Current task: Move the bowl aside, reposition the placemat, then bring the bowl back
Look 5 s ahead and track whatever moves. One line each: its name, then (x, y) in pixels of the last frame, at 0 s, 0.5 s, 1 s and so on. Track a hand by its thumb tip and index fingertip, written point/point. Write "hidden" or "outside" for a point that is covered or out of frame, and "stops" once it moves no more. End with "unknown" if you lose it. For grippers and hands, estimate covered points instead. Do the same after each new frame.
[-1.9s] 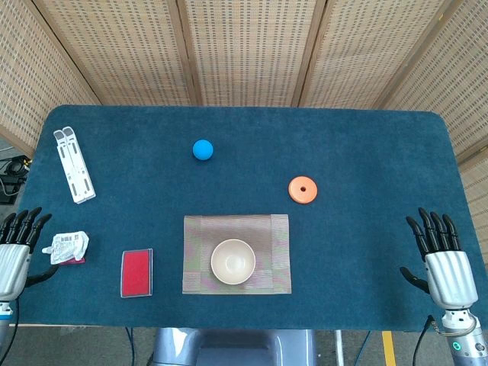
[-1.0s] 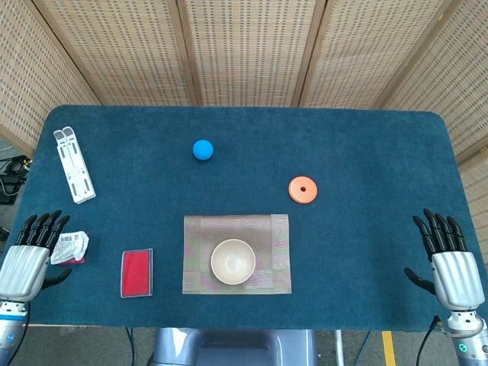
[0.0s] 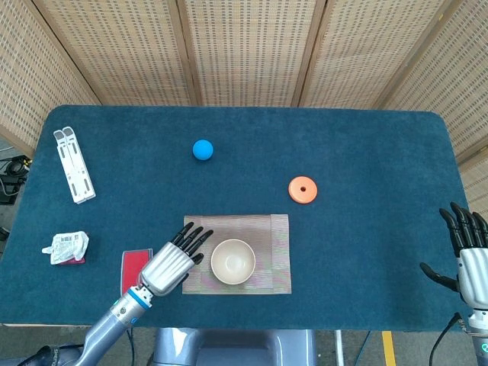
beige bowl: (233, 262) (233, 262) (233, 262) (224, 251) (164, 224) (127, 220) (118, 222) stops
left robot hand: (188, 275)/(201, 258) (209, 273)/(217, 262) (221, 272)/(229, 263) (213, 262)/(221, 253) (154, 241)/(160, 229) (118, 238)/(123, 228) (111, 242)/(119, 218) (128, 254)/(139, 221) (163, 275)/(174, 256) (184, 288)/(194, 276) (183, 288)/(191, 276)
right robot hand: (421, 265)/(441, 210) (427, 262)/(451, 207) (426, 262)/(449, 207) (427, 263)/(451, 207) (424, 264)/(447, 209) (422, 265)/(443, 210) (421, 266)/(443, 210) (422, 266)/(445, 210) (424, 265)/(448, 209) stops

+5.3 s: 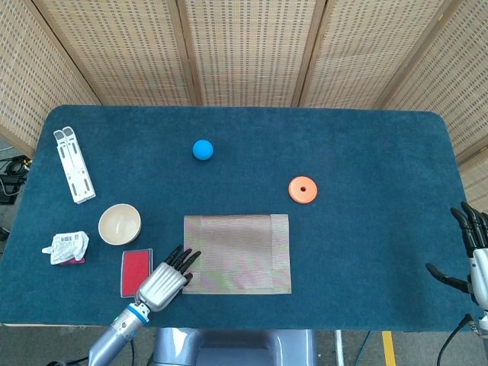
brown woven placemat: (236, 255) (237, 254) (238, 254) (237, 254) (235, 252) (235, 239) (236, 221) stops
left robot hand: (183, 288)/(191, 276) (185, 288)/(192, 277) (187, 287)/(196, 278) (186, 279)/(195, 268) (183, 241)/(191, 229) (183, 188)/(189, 176) (178, 165)/(183, 139) (162, 183)/(169, 133) (117, 222)/(123, 170) (73, 269)/(72, 216) (61, 280)/(55, 227)
right robot hand: (427, 265)/(451, 209) (428, 265)/(452, 209) (428, 266)/(453, 209) (428, 265)/(454, 209) (433, 261)/(461, 205) (440, 254)/(468, 199) (438, 252)/(465, 198) (429, 255)/(449, 202) (408, 264)/(419, 210) (374, 280)/(372, 228) (316, 298)/(302, 249)

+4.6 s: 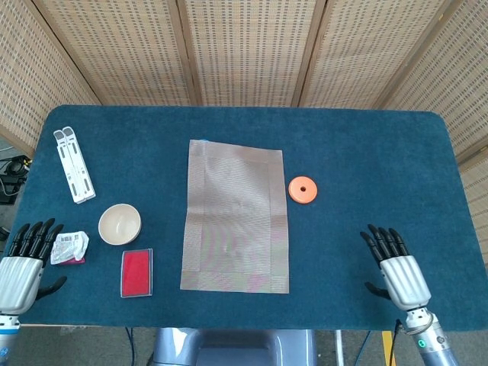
brown woven placemat: (236, 217) (236, 217) (236, 217) (235, 216) (235, 214) (235, 212) (235, 212) (236, 212) (242, 222) (263, 241) (292, 242)
left robot hand: (66, 278)/(63, 226) (60, 280)/(53, 227) (62, 279)/(56, 226) (64, 279)/(59, 226) (66, 280)/(61, 226) (68, 281)/(63, 227) (69, 281)/(65, 228) (69, 281)/(66, 228) (70, 281)/(67, 229) (72, 282)/(69, 230) (75, 281)/(74, 228)
right robot hand: (366, 284)/(361, 233) (303, 301)/(287, 253) (284, 297)/(272, 249) (275, 294)/(265, 246) (274, 284)/(264, 246) (273, 277)/(270, 262) (274, 276)/(274, 268) (280, 278)/(280, 272) (300, 281)/(300, 274) (339, 275)/(340, 269) (370, 236)/(373, 230)

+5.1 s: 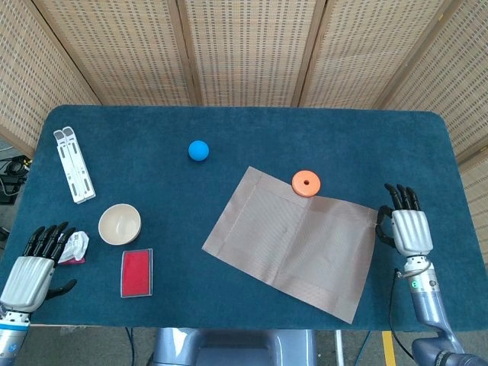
left robot hand: (75, 281)/(75, 228) (78, 279)/(78, 227) (93, 273)/(95, 221) (139, 251)/(153, 207) (181, 247)/(204, 211) (207, 251)/(227, 226) (209, 251)/(227, 226) (222, 252)/(239, 231) (233, 250)/(246, 234) (237, 246)/(246, 234) (226, 249)/(235, 238)
right robot hand: (377, 228)/(379, 222) (373, 222)/(373, 215) (391, 222)/(403, 181) (408, 231)/(432, 181) (412, 231)/(441, 181) (417, 228)/(451, 177) (418, 226)/(454, 175) (417, 227)/(453, 175) stops

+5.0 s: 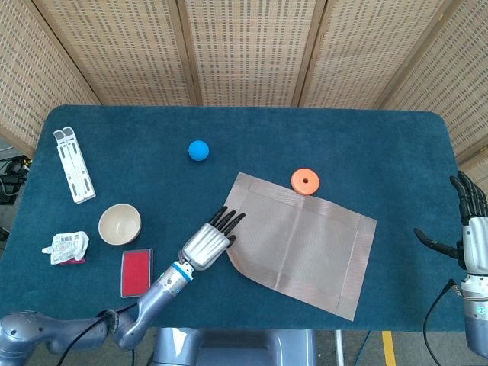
beige bowl: (120, 224) (120, 224) (120, 224) (120, 224) (120, 224) (120, 224) (120, 224) (120, 224) (121, 224) (125, 222) (136, 219)
brown woven placemat: (294, 244) (278, 256) (272, 263) (268, 266) stops
left robot hand: (226, 249)/(235, 238) (214, 277)/(223, 267) (213, 291)/(222, 282) (207, 295)/(218, 286) (184, 301)/(205, 277) (130, 282)/(145, 255) (91, 256)/(96, 236) (91, 245)/(94, 229) (101, 241)/(103, 229) (114, 243)/(117, 230) (127, 242)/(131, 230)
right robot hand: (415, 230)/(451, 177) (412, 232)/(447, 179) (411, 233)/(446, 180) (410, 234)/(444, 181) (402, 240)/(432, 187) (389, 250)/(412, 198) (382, 257)/(400, 205) (381, 259)/(399, 207) (381, 259)/(400, 207) stops

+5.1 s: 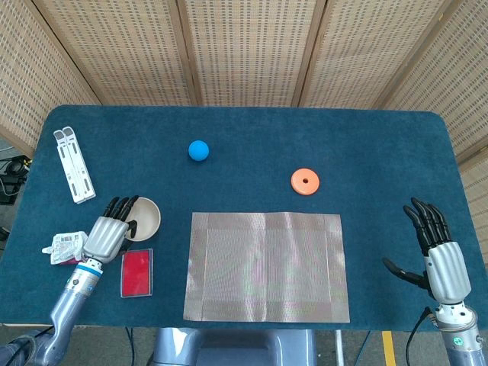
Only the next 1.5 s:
beige bowl: (139, 219) (200, 229) (253, 254) (258, 259)
left robot hand: (130, 242)/(133, 230) (186, 249)/(193, 237) (241, 264)/(249, 255) (246, 267)/(255, 257)
right robot hand: (384, 259)/(404, 207) (388, 258)/(413, 204) (396, 255)/(425, 201) (398, 254)/(429, 200)

